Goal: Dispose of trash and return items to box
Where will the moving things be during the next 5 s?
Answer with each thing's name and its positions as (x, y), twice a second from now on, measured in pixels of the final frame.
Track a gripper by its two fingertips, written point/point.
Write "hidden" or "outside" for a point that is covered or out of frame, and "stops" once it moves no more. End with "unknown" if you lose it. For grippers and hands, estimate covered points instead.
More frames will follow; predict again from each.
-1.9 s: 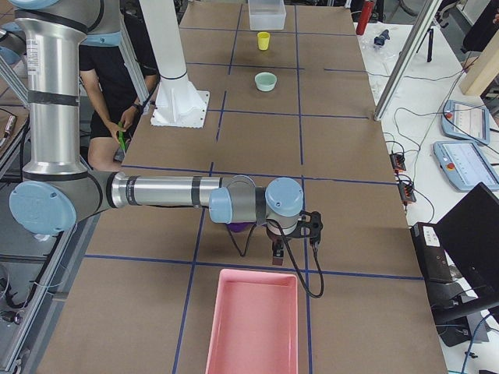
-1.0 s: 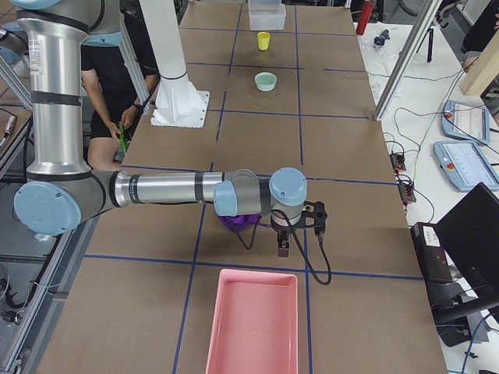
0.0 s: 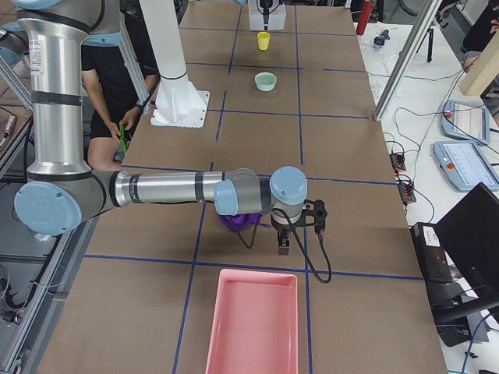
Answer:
yellow cup: (264, 41) (264, 41) (264, 41) (264, 39) (267, 32) (272, 22) (280, 12) hidden hidden hidden hidden
robot's left gripper: (264, 27)/(264, 33) (262, 33)/(262, 39) (261, 39)/(261, 43) (262, 40)/(262, 40) (263, 36)/(263, 36) (269, 25)/(269, 25) (282, 7)/(281, 7) outside outside outside outside
robot's right gripper: (283, 222)/(282, 249) (283, 221)/(283, 248) (283, 221)/(283, 248) (287, 217)/(288, 244) (288, 212)/(288, 238) (272, 208)/(273, 232) (254, 205)/(258, 227) (240, 208)/(245, 229) (234, 212)/(238, 230) (237, 219)/(237, 220) (246, 207)/(246, 207)

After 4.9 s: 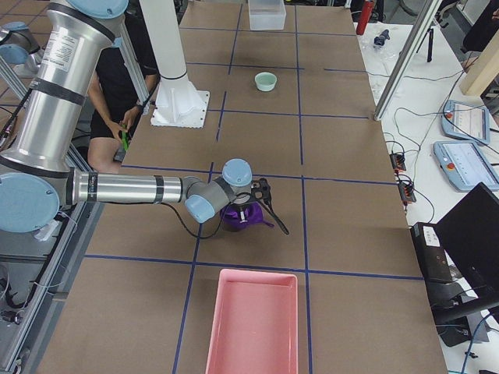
purple cloth: (243, 215) (253, 211) (263, 207) (273, 203) (273, 215) (265, 245) (251, 287) (241, 323) (243, 329) (246, 333) (246, 333)
robot's left gripper: outside outside (267, 9)/(267, 9) (265, 14)/(265, 14) (271, 9)/(269, 13) outside outside/(282, 1) (279, 11)/(279, 16) (273, 26)/(274, 31) (267, 47)/(270, 52) (262, 64)/(266, 70)
robot's right gripper: (244, 210)/(244, 211) (258, 183)/(258, 184) (269, 180)/(269, 181) (274, 191)/(274, 192) (274, 207)/(274, 208) (271, 237)/(272, 238) (256, 286)/(257, 287) (243, 312)/(245, 321) (246, 291)/(251, 321) (257, 256)/(259, 286) (261, 231)/(262, 259)

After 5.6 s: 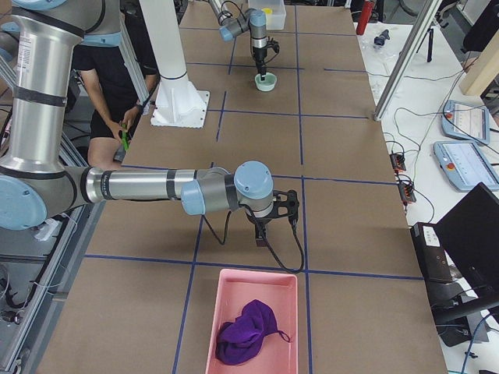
pale green bowl: (266, 81) (268, 75) (270, 68) (278, 56) (284, 45) hidden hidden hidden (265, 7) stops
robot's left gripper: (258, 77)/(261, 83) (259, 81)/(259, 81) (265, 69)/(265, 69) (279, 49)/(279, 50) (284, 29)/(284, 29) (286, 10)/(286, 10) outside outside outside outside outside
robot's right gripper: (263, 214)/(263, 240) (263, 212)/(263, 239) (263, 214)/(263, 241) (269, 216)/(270, 242) (285, 215)/(286, 242) (288, 210)/(288, 237) stops

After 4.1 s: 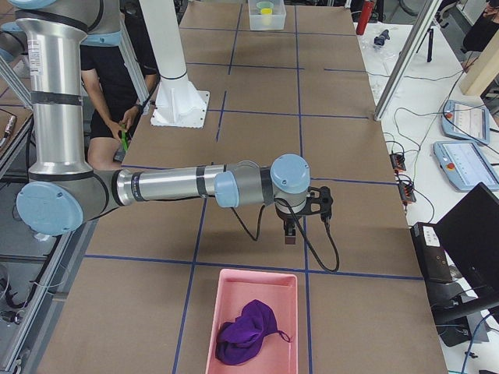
robot's right gripper: (289, 210)/(290, 238) (290, 210)/(290, 238) (289, 210)/(290, 238) (289, 210)/(290, 238) (289, 210)/(290, 238) (289, 211)/(290, 238) (289, 211)/(290, 239) (289, 212)/(289, 239) (288, 213)/(289, 241) (286, 228)/(287, 256) (285, 231)/(286, 258)

